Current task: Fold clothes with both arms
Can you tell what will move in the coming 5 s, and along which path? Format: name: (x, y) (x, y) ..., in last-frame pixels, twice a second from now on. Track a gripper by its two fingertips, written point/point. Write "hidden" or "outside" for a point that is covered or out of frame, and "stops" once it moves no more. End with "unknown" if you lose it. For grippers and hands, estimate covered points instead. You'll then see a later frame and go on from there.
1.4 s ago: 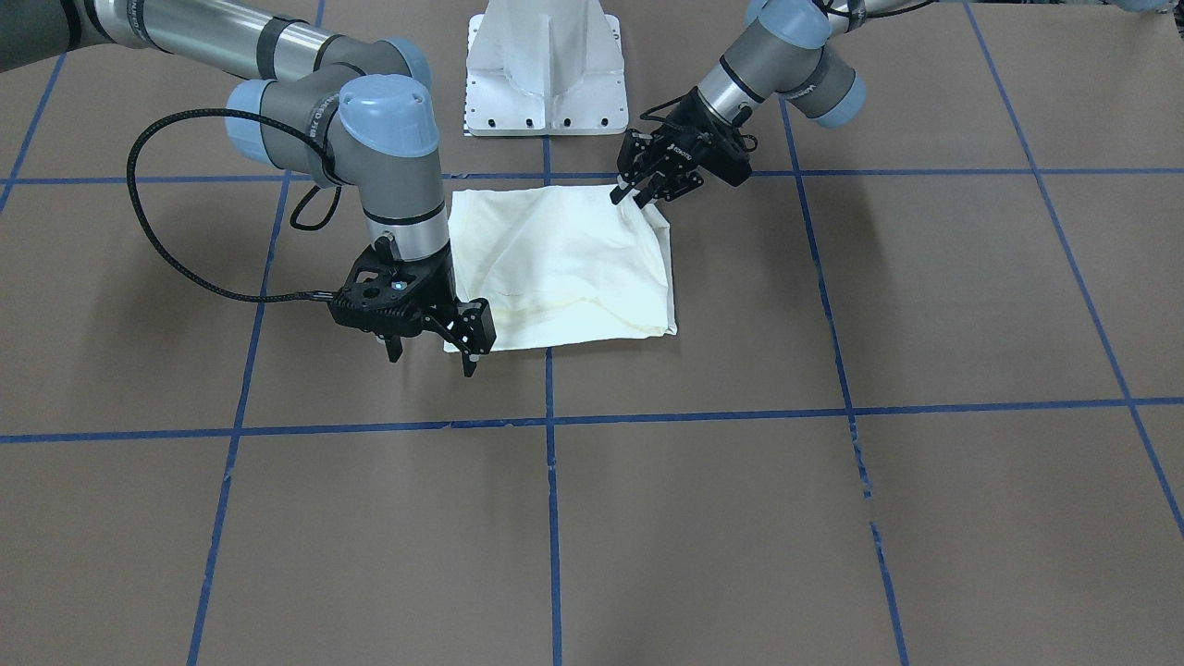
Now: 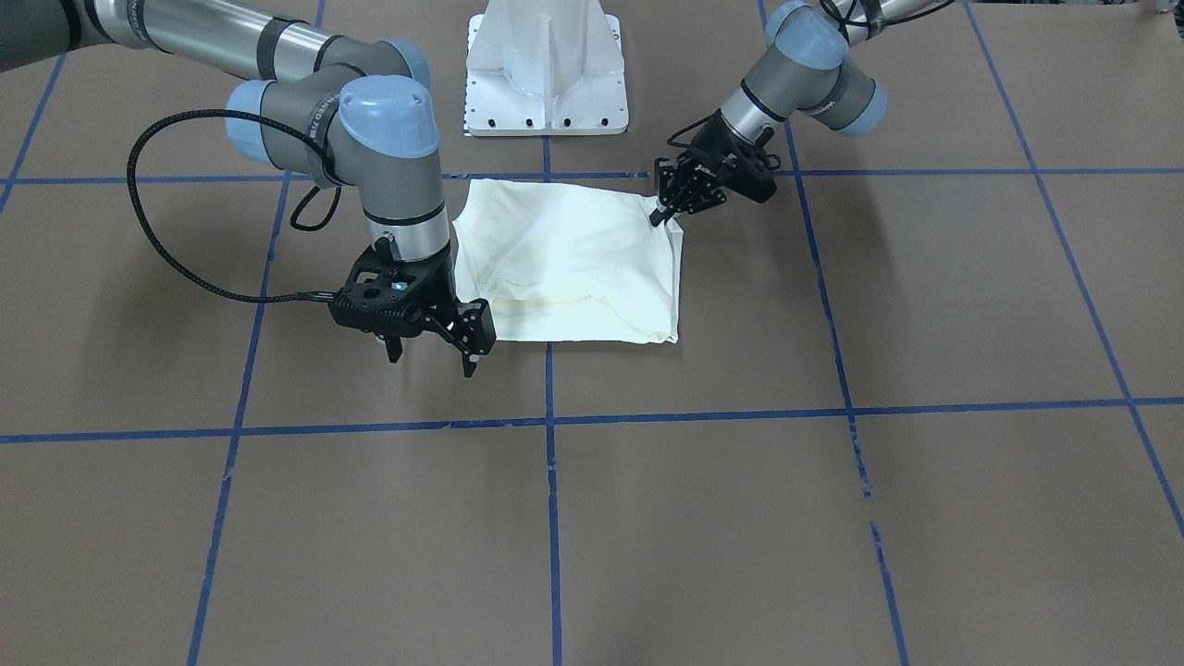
robot's left gripper: (653, 226)/(652, 225) (661, 227)/(660, 227) (695, 240)/(662, 224) (731, 241)/(682, 223) (793, 219)/(729, 204) (967, 224)/(888, 206) outside/(1145, 196) outside outside outside outside
robot's right gripper: (467, 372)/(400, 359) (467, 372)/(400, 359) (468, 370)/(400, 357) (448, 353)/(377, 346) (333, 321)/(251, 323) (120, 290)/(20, 303) outside outside outside stops

